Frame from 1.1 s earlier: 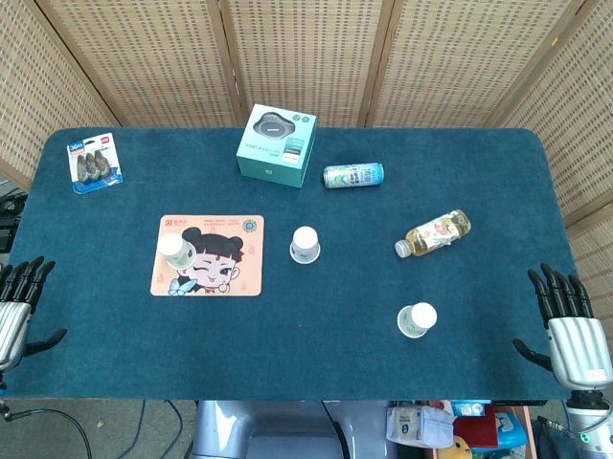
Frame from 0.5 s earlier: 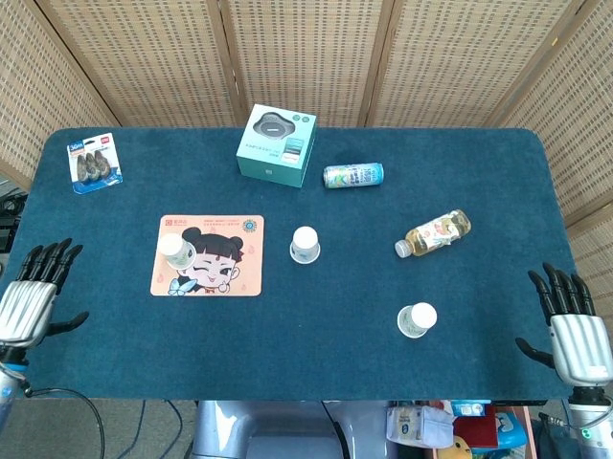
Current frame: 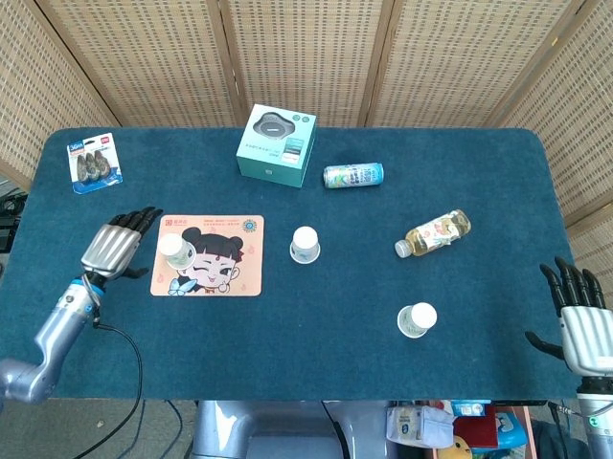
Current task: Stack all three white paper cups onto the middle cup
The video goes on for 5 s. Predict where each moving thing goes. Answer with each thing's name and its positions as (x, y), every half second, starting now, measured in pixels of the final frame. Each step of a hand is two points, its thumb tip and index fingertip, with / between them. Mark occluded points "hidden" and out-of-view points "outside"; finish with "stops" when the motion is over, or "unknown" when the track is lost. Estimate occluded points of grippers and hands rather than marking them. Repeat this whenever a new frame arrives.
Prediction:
white paper cup: (177, 251) (180, 250) (199, 243) (276, 225) (293, 230) (302, 237) (305, 243) stops
left hand: (147, 270)/(162, 210) (179, 263)/(192, 224) (198, 257)/(212, 221) (272, 240)/(292, 204) (290, 244)/(310, 211) (299, 249)/(319, 217) (291, 251)/(320, 197) (210, 247)/(222, 177) (91, 283)/(73, 211) (85, 295)/(70, 223) (84, 294)/(69, 222)
right hand: (526, 333)/(541, 265) (533, 328)/(550, 261) (533, 328)/(551, 260) (541, 326)/(561, 259) (549, 326)/(572, 259) (552, 326)/(574, 259) (549, 327)/(570, 259) (519, 332)/(530, 264) (461, 339)/(447, 272) (441, 339)/(421, 283) (431, 336)/(417, 295)

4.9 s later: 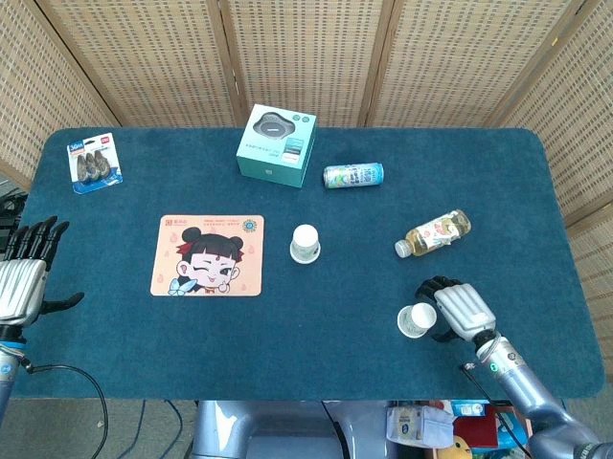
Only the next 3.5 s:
white paper cup: (417, 320) (410, 317) (379, 266) (329, 240) (311, 234) (304, 229) (304, 238) (305, 240)
left hand: (83, 294)/(68, 222) (85, 295)/(71, 223) (88, 296)/(75, 224) (89, 297)/(80, 227) (92, 298)/(84, 226) (93, 297)/(84, 226) (92, 298)/(84, 228) (85, 311)/(75, 243)
right hand: (433, 337)/(418, 294) (424, 332)/(417, 298) (394, 281)/(389, 247) (340, 253)/(335, 219) (321, 248)/(314, 208) (314, 249)/(301, 191) (336, 247)/(315, 183) (431, 293)/(420, 229)

